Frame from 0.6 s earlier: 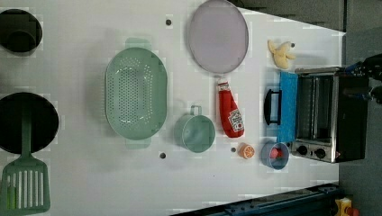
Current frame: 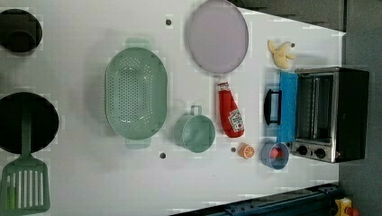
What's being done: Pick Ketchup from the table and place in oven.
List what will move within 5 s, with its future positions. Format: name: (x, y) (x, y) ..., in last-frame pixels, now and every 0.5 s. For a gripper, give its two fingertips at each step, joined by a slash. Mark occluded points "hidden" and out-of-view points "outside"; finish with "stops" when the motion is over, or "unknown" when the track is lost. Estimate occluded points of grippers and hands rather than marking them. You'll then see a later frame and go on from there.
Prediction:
red ketchup bottle: (230, 112) (230, 112) (230, 112) (230, 112) (233, 107) (237, 103) (265, 104) (312, 104) (327, 104) (309, 113) (307, 112)
black robot gripper: outside outside outside (243, 115)/(271, 117) (236, 114)/(259, 116) (229, 114)/(248, 115) (251, 117)/(272, 119) (297, 118)/(320, 120) (312, 118)/(335, 120) (293, 123)/(314, 124) (292, 118)/(313, 120)

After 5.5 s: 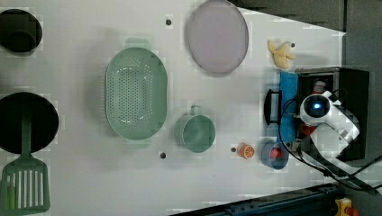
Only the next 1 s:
black robot gripper: (298, 116)/(319, 119) (290, 110)/(323, 116) (300, 82)/(319, 103)

